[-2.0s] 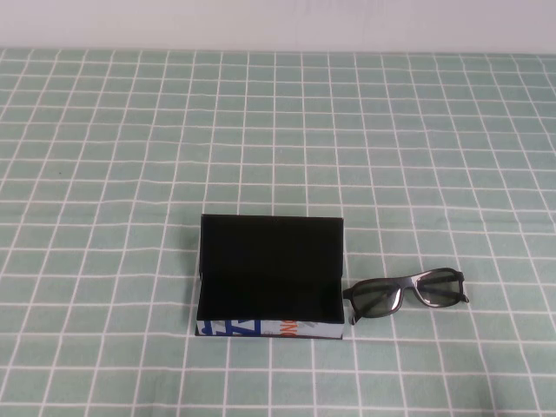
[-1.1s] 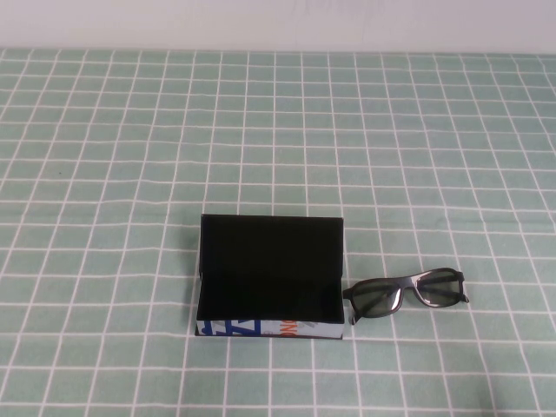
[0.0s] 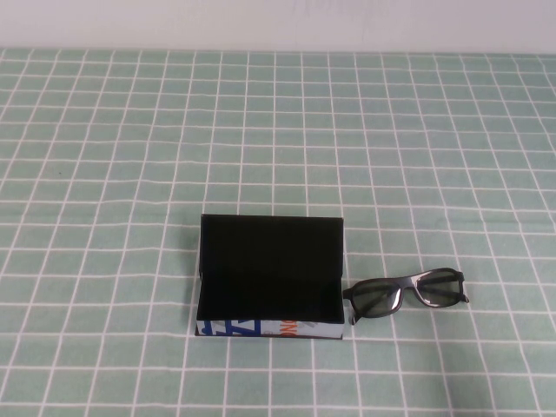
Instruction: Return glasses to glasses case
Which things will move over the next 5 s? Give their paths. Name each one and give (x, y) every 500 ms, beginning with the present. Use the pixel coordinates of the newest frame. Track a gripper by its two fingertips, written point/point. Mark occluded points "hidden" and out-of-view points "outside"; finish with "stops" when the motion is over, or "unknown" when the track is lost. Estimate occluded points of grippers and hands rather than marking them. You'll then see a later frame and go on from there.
robot's right gripper: outside outside outside outside outside (452, 213)/(452, 213) (403, 285)/(406, 254) (414, 301)/(413, 269) (410, 308)/(409, 285) (407, 310)/(406, 271) (414, 303)/(412, 255)

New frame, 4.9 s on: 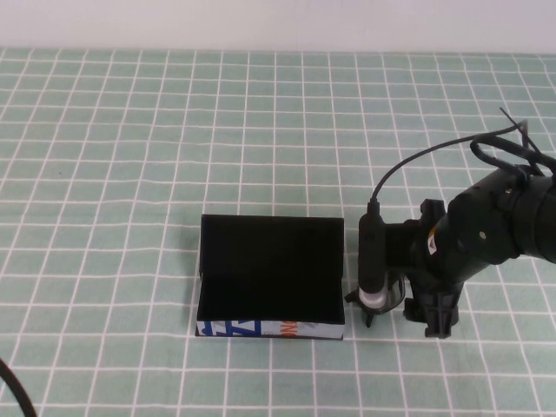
black glasses: (405, 290) (404, 288) (400, 286) (402, 290) (404, 295) (406, 298) (406, 298) (406, 299) (409, 295) (391, 277) (342, 264)
robot's right gripper: (411, 309)/(410, 262) (410, 275)/(404, 228) (400, 298)/(398, 260) (401, 290)/(401, 273) (412, 293)/(412, 278) (406, 283)/(408, 263) (403, 305)/(405, 275) (403, 296)/(404, 290) (411, 297)/(411, 295) (412, 305)/(412, 303) (338, 272)/(337, 270)

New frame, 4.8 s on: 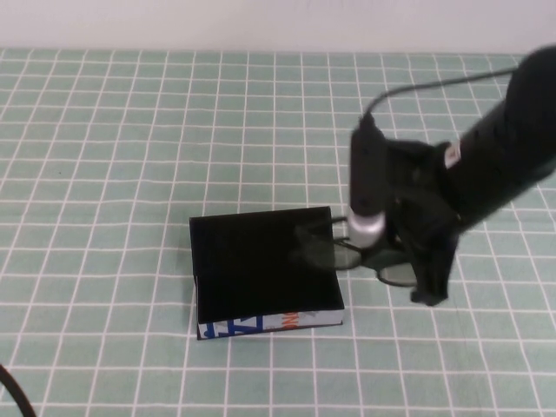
black glasses: (361, 254) (313, 278) (274, 296) (277, 287) (278, 280) (275, 285) (272, 296) (270, 289) stops
robot's right gripper: (371, 261)/(371, 259) (292, 300)/(292, 298) (278, 294)/(278, 293) (287, 286)/(287, 285) (278, 272)/(278, 271) (277, 276)/(276, 275) (271, 281)/(271, 267) (273, 272)/(273, 271) (286, 298)/(286, 298) (285, 280)/(285, 280) (271, 272)/(271, 272)

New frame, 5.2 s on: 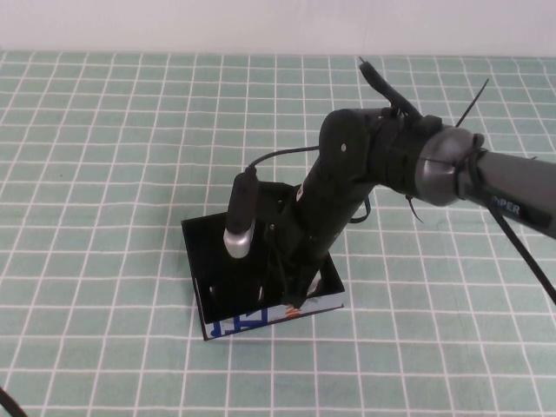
black glasses case: (261, 268) (260, 267) (260, 266) (261, 268) (262, 273) (263, 276) (263, 278) (263, 279) (263, 279) (264, 286) (264, 288)
robot's left gripper: outside outside (89, 290)/(89, 290) (201, 318)/(201, 318) (249, 364)/(249, 364) (238, 321)/(239, 321) (244, 345)/(245, 345) (232, 337)/(232, 337) (231, 336)/(232, 336) (231, 335)/(232, 335) (246, 321)/(246, 321)
robot's right gripper: (272, 282)/(272, 282) (283, 225)/(283, 225) (335, 216)/(335, 216) (361, 128)/(361, 128) (316, 162)/(316, 162) (304, 219)/(304, 219) (304, 205)/(304, 205) (308, 219)/(308, 219) (286, 213)/(286, 213) (281, 282)/(281, 282) (279, 283)/(279, 283)

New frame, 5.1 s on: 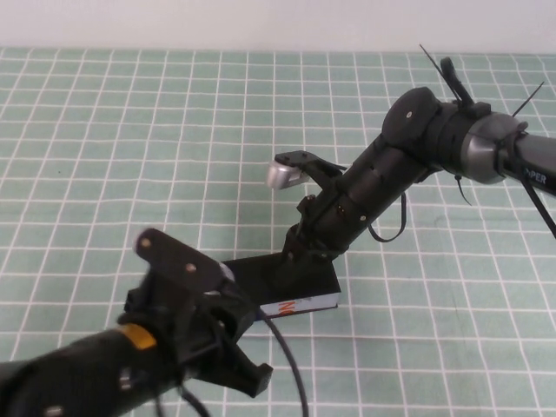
robot's left gripper: (250, 315)/(251, 315) outside outside outside outside (134, 309)/(134, 310) (34, 195)/(34, 195) outside outside outside outside
robot's right gripper: (279, 281)/(279, 281) (336, 20)/(336, 20) outside outside outside outside outside outside outside stops

